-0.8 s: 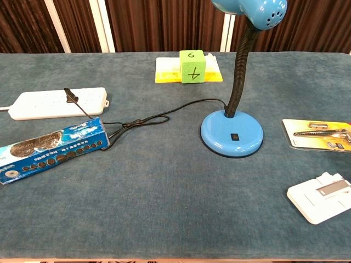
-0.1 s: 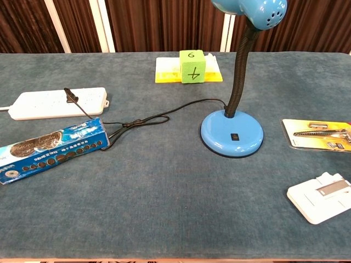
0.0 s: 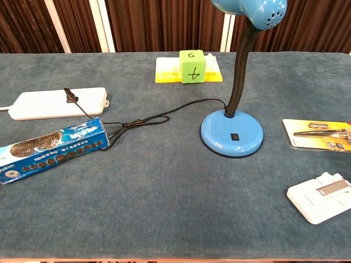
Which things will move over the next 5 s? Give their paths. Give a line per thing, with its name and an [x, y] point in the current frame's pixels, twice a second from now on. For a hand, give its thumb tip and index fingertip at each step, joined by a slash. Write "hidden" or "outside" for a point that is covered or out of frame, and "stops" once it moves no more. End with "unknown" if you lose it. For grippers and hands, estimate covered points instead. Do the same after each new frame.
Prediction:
right robot hand: outside outside [329, 107]/[295, 78] [299, 124]/[266, 96] [268, 144]/[239, 118] [257, 153]/[231, 130] [257, 155]/[231, 134] [260, 158]/[232, 137] [260, 163]/[232, 138] [258, 164]/[231, 138] [268, 144]/[241, 118]

